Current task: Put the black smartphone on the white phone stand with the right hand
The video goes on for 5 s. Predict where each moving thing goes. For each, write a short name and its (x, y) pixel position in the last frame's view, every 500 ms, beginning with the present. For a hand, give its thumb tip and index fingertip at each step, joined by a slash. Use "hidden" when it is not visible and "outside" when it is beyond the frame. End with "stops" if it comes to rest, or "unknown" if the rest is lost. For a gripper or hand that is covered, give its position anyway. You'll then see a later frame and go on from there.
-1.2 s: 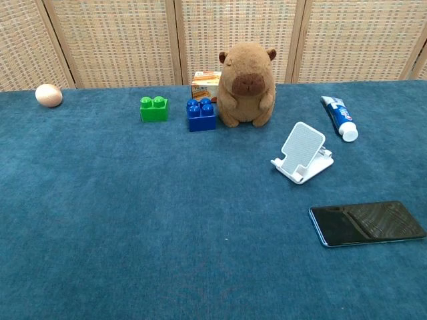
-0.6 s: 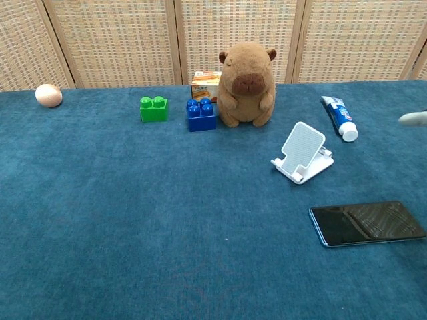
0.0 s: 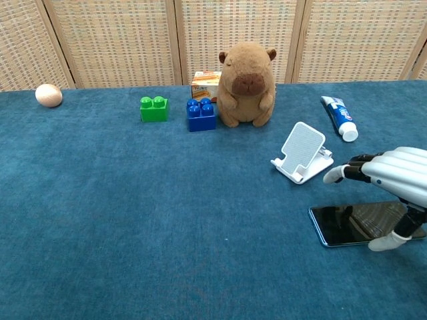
black smartphone: (367, 223) (367, 223) (367, 223) (364, 223) (364, 224) (370, 188) (352, 121) (333, 100) (323, 102) (319, 111) (314, 119)
five-fingered robot hand: (370, 246)/(325, 180) (377, 245)/(336, 191) (385, 244)/(344, 197) (384, 246)/(347, 203) (388, 246)/(348, 202) (396, 209)/(350, 165) (379, 132)/(331, 97) (355, 110)/(307, 89) (338, 113)/(293, 106) (331, 124)/(289, 119) (325, 135)/(285, 128)

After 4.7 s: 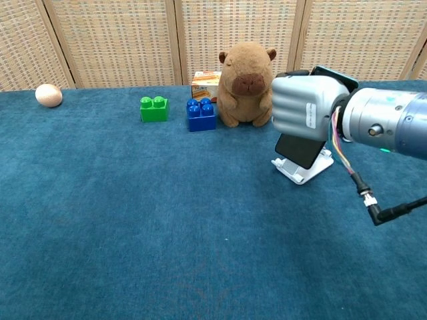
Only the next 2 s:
black smartphone: (316, 118) (312, 119) (307, 125) (305, 133) (299, 133)
five-fingered robot hand: (328, 131)/(286, 127) (323, 137)/(284, 129) (317, 144)/(279, 135) (315, 151)/(277, 142) (316, 153)/(267, 146)

